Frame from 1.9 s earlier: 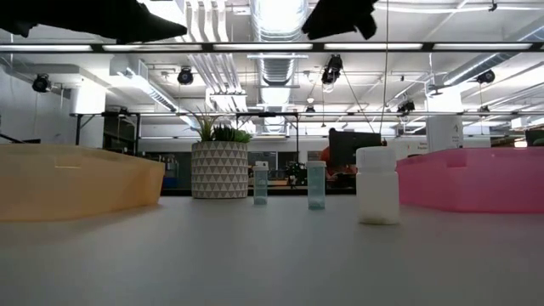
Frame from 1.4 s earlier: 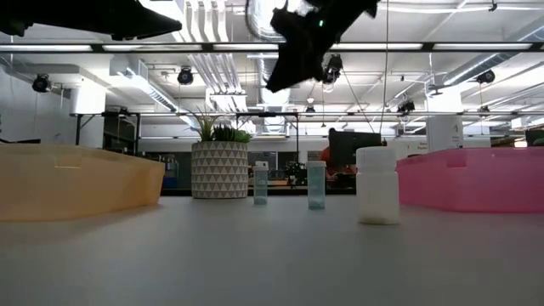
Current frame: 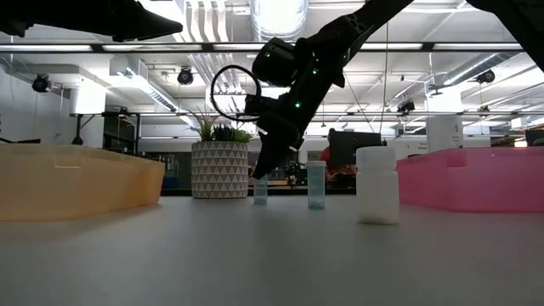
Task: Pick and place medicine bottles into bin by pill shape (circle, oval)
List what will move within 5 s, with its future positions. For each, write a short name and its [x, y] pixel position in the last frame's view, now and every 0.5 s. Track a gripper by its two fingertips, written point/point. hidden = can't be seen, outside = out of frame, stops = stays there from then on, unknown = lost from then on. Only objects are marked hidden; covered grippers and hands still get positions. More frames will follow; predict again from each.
small translucent blue pill bottle: [260, 185] [260, 185] [260, 177] [267, 137] [307, 97] [356, 79] [422, 106] [460, 137] [462, 150] [465, 163] [471, 179]
robot's left gripper: [180, 28]/[178, 27] [180, 29]/[179, 28] [181, 30]/[179, 29] [181, 31]/[180, 30] [183, 34]/[181, 34] [184, 34]/[182, 35] [184, 35]/[183, 36] stops
robot's right gripper: [255, 176]/[260, 174] [256, 175]/[259, 174] [255, 174]/[257, 173] [259, 121]/[263, 124] [289, 71]/[294, 78] [352, 65]/[356, 72] [421, 97]/[427, 101] [454, 130]/[464, 131] [450, 136]/[460, 135] [456, 154]/[468, 153] [457, 165]/[469, 164]

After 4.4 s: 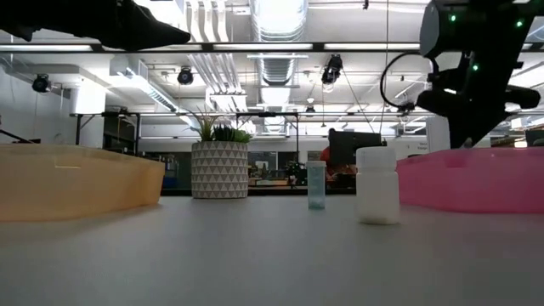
small translucent blue pill bottle: [464, 160] [470, 176] [473, 182] hidden hidden hidden hidden hidden hidden hidden hidden
robot's left gripper: [187, 37]/[185, 38] [187, 36]/[186, 38] [187, 36]/[186, 38] [187, 36]/[186, 38] [187, 36]/[186, 38] [188, 43]/[188, 37] [201, 51]/[202, 39] [218, 31]/[220, 14] [240, 5]/outside outside outside
robot's right gripper: [452, 149]/[463, 147] [457, 164]/[469, 163] [457, 166]/[470, 165] [455, 169]/[474, 167] [437, 142]/[454, 141] [397, 108]/[407, 111] [355, 52]/[357, 59] [355, 21]/[354, 26] [369, 4]/[366, 12] [370, 8]/[367, 15] [370, 10]/[367, 17]

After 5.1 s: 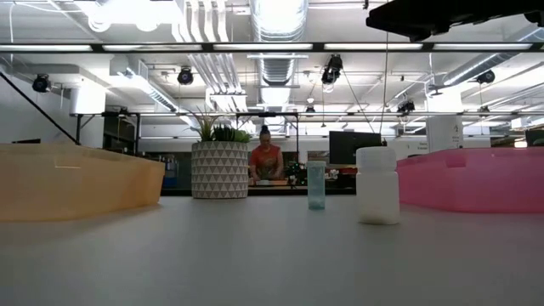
robot's left gripper: outside outside outside outside outside outside [16, 43]/[23, 23] [36, 89]/[41, 83] [11, 135]/[15, 135] outside/[1, 150] [10, 152]/[15, 152]

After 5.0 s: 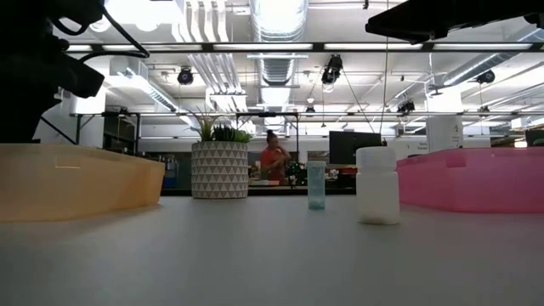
robot's left gripper: [10, 152]/[15, 152] [1, 164]/[7, 165] outside/[3, 164] outside/[1, 150] [68, 94]/[75, 81] [180, 39]/[175, 19] [215, 14]/[207, 6] [217, 30]/[213, 28] [197, 31]/[192, 29] [192, 33]/[187, 31] [193, 34]/[187, 32]
robot's right gripper: [369, 18]/[367, 23] [369, 18]/[367, 24] [369, 19]/[367, 25] [369, 19]/[367, 25] [369, 17]/[366, 23] [369, 15]/[366, 21] [367, 12]/[366, 23] [348, 17]/[349, 29] [329, 60]/[334, 67] [310, 106]/[314, 110] [312, 150]/[315, 148]

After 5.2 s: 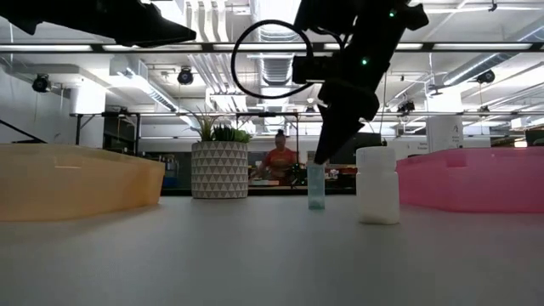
translucent blue pill bottle with white cap: [316, 185] [315, 185] [315, 185] [315, 185] [322, 163] [336, 127] [388, 135] [449, 155] [465, 166] [470, 175] [475, 184]
robot's left gripper: [193, 35]/[187, 33] [193, 36]/[187, 33] [192, 37]/[187, 35] [192, 39]/[186, 37] [192, 40]/[186, 38] [192, 40]/[186, 39] [191, 41]/[186, 39] [191, 41]/[186, 40] [191, 45]/[186, 44] stops
robot's right gripper: [313, 164]/[316, 159] [309, 165]/[312, 160] [308, 173]/[311, 169] [309, 173]/[310, 171] [305, 167]/[307, 165] [325, 116]/[327, 118] [383, 83]/[386, 88] [448, 132]/[453, 135] [466, 166]/[470, 166] stops

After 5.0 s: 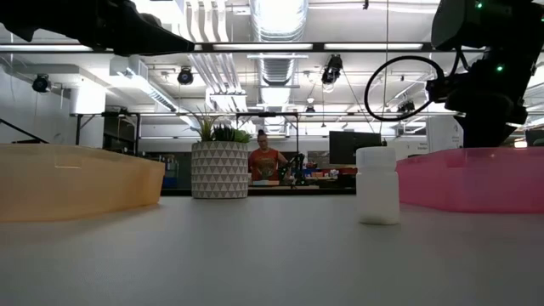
robot's right gripper: [465, 169]/[470, 168] [464, 169]/[472, 168] [438, 141]/[449, 145] [390, 105]/[402, 118] [373, 121]/[378, 127] [363, 155]/[364, 152] [365, 165]/[365, 162] [361, 171]/[362, 168] [361, 180]/[362, 176] [334, 140]/[341, 144] outside/[254, 6]

